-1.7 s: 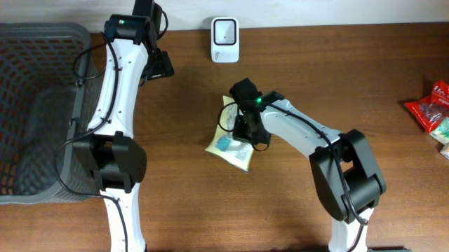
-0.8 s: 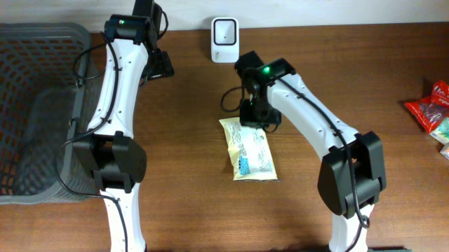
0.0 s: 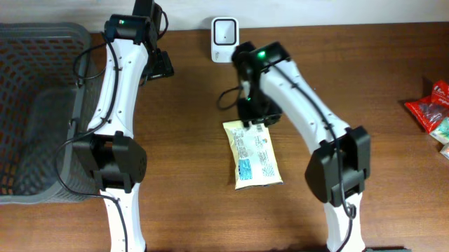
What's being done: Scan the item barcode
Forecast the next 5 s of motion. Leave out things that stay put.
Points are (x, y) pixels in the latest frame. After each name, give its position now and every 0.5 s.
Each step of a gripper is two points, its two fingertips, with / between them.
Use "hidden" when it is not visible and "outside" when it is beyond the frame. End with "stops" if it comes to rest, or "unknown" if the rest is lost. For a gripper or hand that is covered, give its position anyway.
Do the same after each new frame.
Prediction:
yellow snack bag: (253, 154) (251, 153) (244, 123) (273, 124) (280, 127) (256, 86) (218, 52) (208, 15) hidden hidden (399, 95)
robot's right gripper: (247, 131)/(264, 127) (232, 174)/(256, 159) (250, 136)/(250, 136) (295, 116)/(299, 119) (280, 129)/(309, 131) (262, 108)/(262, 108) (222, 37)/(222, 37) (217, 10)/(217, 10) (220, 4)/(220, 4) (418, 59)/(418, 59) (426, 72)/outside

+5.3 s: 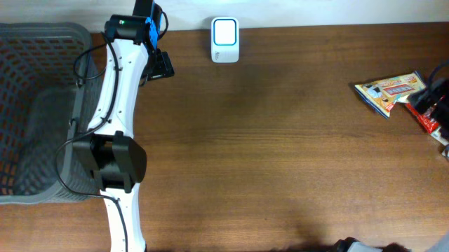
robot's left gripper: (128, 84)/(161, 76) (128, 84)/(161, 76) (128, 84)/(161, 76) (128, 84)/(161, 76) (128, 84)/(162, 76) (128, 84)/(162, 76) (128, 84)/(161, 76) (128, 84)/(162, 76) (141, 67)/(176, 57) (169, 80)/(208, 86) (145, 148)/(183, 155)
robot's right gripper: (405, 103)/(435, 132) (387, 128)/(419, 155) (350, 118)/(391, 126) (335, 158)/(374, 161) (325, 150)/(363, 150) (321, 148)/(359, 146) (319, 152)/(357, 151) stops

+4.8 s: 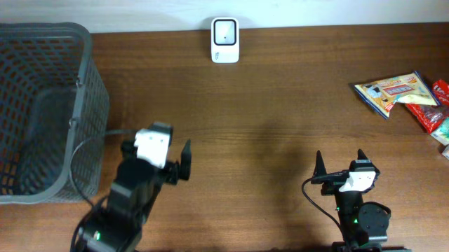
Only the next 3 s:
robot's left gripper: (148, 133)/(188, 141) (136, 151)/(173, 153) (117, 163)/(153, 159) (106, 163)/(143, 158) (111, 161)/(149, 159) stops

